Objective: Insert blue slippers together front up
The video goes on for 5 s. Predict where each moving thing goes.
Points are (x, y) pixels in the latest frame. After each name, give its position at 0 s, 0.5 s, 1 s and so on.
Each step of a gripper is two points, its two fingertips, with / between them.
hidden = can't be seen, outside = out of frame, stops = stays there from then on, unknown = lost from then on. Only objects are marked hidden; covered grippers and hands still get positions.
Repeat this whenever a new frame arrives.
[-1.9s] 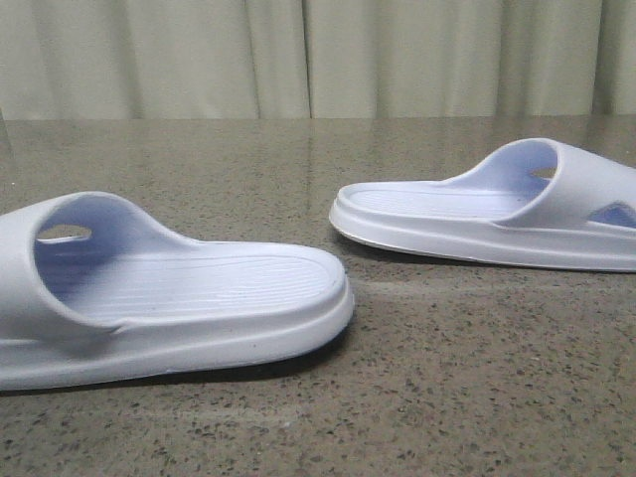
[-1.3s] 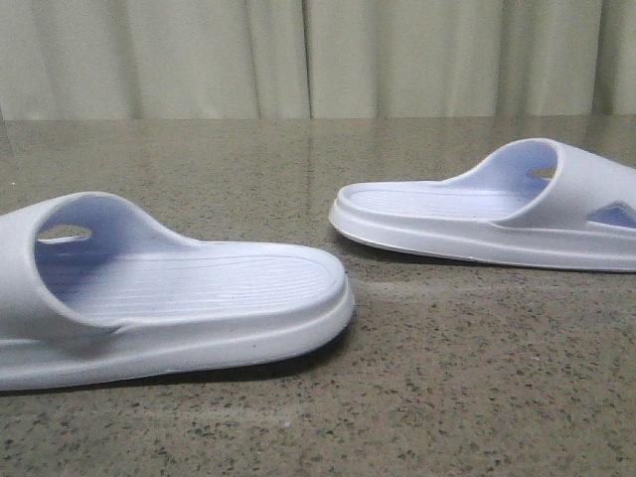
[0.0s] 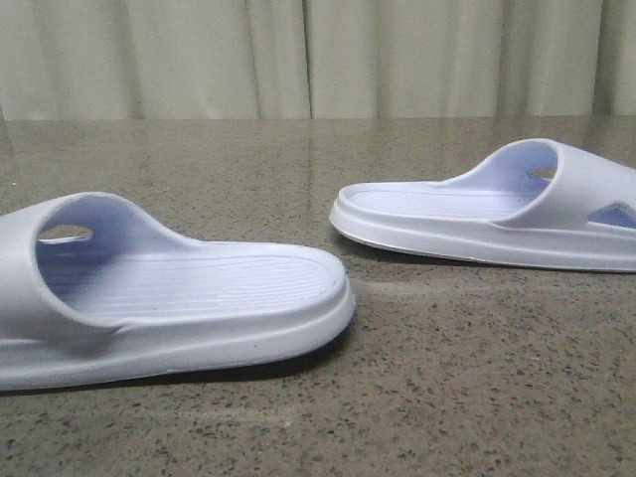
pale blue slipper: (151, 297) (147, 280) (143, 262) (146, 252) (165, 115) (172, 86) (174, 89) (175, 91) stops

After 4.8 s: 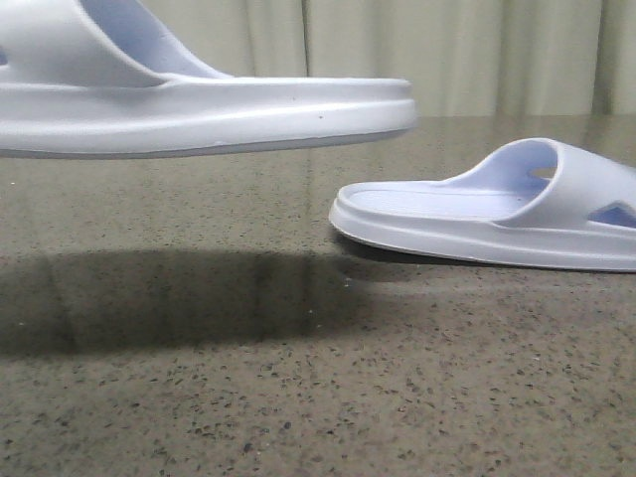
pale blue slipper: (176, 94) (176, 95) (176, 95) (176, 97) (177, 97) (187, 84) (204, 61) (227, 50) (221, 70) (219, 69) (225, 54)
pale blue slipper: (505, 213) (501, 212) (499, 201) (514, 160) (448, 59) (333, 7) (227, 6) hidden (273, 9) hidden hidden

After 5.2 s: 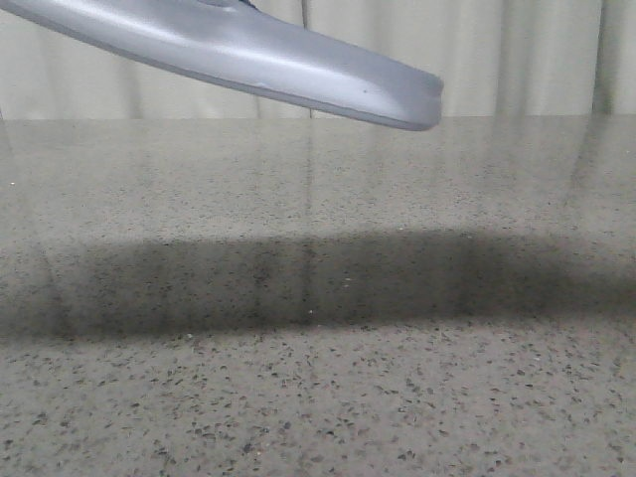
pale blue slipper: (225, 52) (208, 61) (191, 70) (203, 64) (215, 58) (233, 60) (235, 89) (226, 136) (217, 182) (216, 203) (212, 214)
pale blue slipper: hidden hidden (373, 15) (393, 15) (412, 16) (444, 14) (447, 43) (431, 91) (414, 140) (409, 161) (409, 174)
left gripper: outside outside outside outside outside outside outside outside (57, 126)/(28, 171) (61, 129)/(31, 174) (69, 110)/(22, 196)

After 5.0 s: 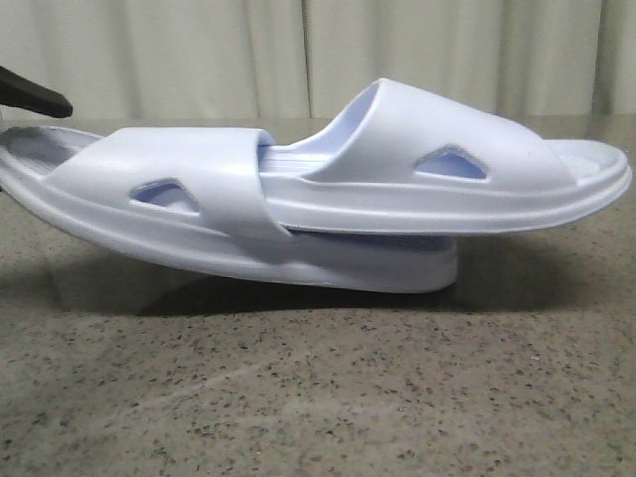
pale blue slipper: (212, 214) (223, 245) stops
pale blue slipper: (409, 174) (390, 177) (390, 179) (391, 180) stops
left gripper: (69, 110)/(22, 196) (51, 120)/(2, 217) outside outside outside outside outside outside outside outside outside

